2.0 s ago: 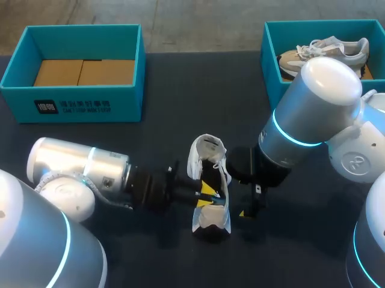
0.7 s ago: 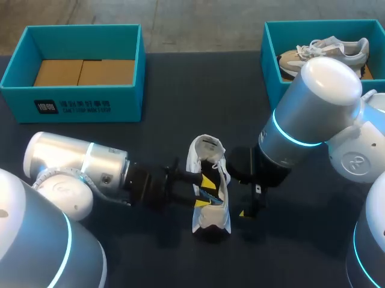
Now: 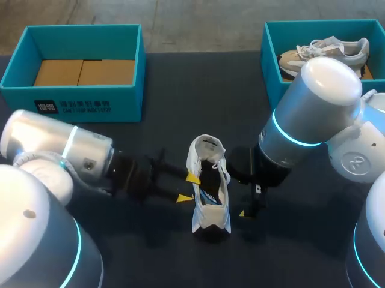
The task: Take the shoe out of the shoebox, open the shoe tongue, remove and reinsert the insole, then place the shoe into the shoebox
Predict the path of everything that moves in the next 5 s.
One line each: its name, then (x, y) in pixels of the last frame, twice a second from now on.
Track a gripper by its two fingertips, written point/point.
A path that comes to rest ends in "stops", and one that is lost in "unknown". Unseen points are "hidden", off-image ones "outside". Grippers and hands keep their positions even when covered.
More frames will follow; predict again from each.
robot's left gripper: (199, 184)/(193, 197) (190, 183)/(182, 195) (188, 173)/(182, 180) (189, 169)/(188, 169) (185, 170)/(185, 171) (193, 173)/(193, 173) (199, 178)/(198, 178) (199, 189)/(199, 188) (200, 199)/(200, 199) (204, 195)/(203, 195) (202, 199)/(202, 199)
robot's right gripper: (244, 215)/(243, 185) (252, 211)/(250, 181) (287, 206)/(282, 177) (301, 206)/(295, 176) (314, 205)/(307, 176) (325, 206)/(317, 176) stops

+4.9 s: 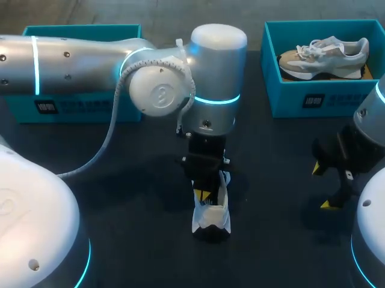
robot's left gripper: (202, 198)/(201, 198) (200, 203)/(199, 203) (206, 210)/(205, 210) (210, 198)/(209, 198) (205, 209)/(204, 209) (209, 211)/(209, 211) (205, 210)/(205, 210) (210, 214)/(209, 214) (213, 200)/(213, 200) (215, 196)/(215, 196) (208, 205)/(208, 205)

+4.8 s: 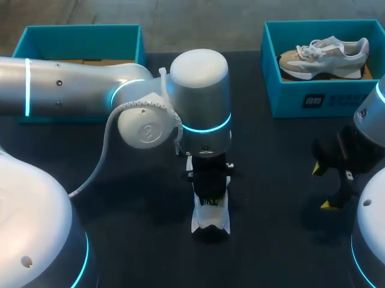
robot's left gripper: (215, 199)/(214, 199) (209, 205)/(208, 205) (212, 194)/(211, 194) (209, 187)/(208, 187) (210, 189)/(209, 189) (219, 188)/(195, 189) (225, 181)/(191, 183) (225, 169)/(191, 172) (219, 152)/(185, 155) (214, 127)/(181, 133) (211, 123)/(197, 126)

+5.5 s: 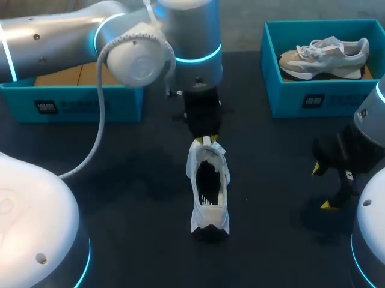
robot's left gripper: (210, 140)/(203, 142) (208, 157)/(200, 158) (208, 154)/(200, 156) (213, 163)/(205, 163) (216, 168)/(208, 168) (212, 176)/(204, 177) (217, 162)/(195, 165) (219, 161)/(181, 166) (219, 168)/(182, 177) (209, 168)/(180, 189) (204, 176)/(192, 206)

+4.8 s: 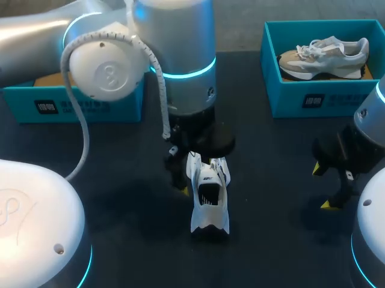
white sneaker with black logo: (209, 188) (209, 188) (209, 188) (209, 188) (209, 188) (209, 188) (209, 188) (206, 169) (201, 146) (193, 118) (170, 68)
robot's left gripper: (204, 165)/(185, 192) (205, 187)/(204, 220) (208, 195)/(210, 228) (208, 205)/(211, 236) (208, 209)/(210, 241) (210, 207)/(213, 239) (213, 217)/(215, 238) (212, 223)/(213, 229) (209, 206)/(210, 212) (196, 158)/(197, 163) (168, 101)/(167, 105)

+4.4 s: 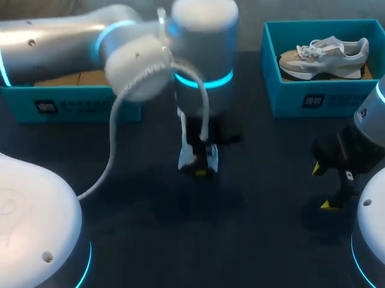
white sneaker with black logo: (198, 128) (175, 78) (152, 36) (133, 26) (110, 17) (83, 9) (61, 3) (58, 6) (58, 9) (58, 12) (60, 19)
robot's left gripper: (200, 169)/(201, 174) (175, 112)/(175, 117) (137, 62)/(137, 66) (114, 47)/(114, 50) (112, 44)/(113, 47) (73, 27)/(73, 31) (50, 26)/(50, 29) (40, 27)/(38, 30) (25, 27)/(20, 30) (26, 27)/(21, 29) (13, 32)/(7, 33)

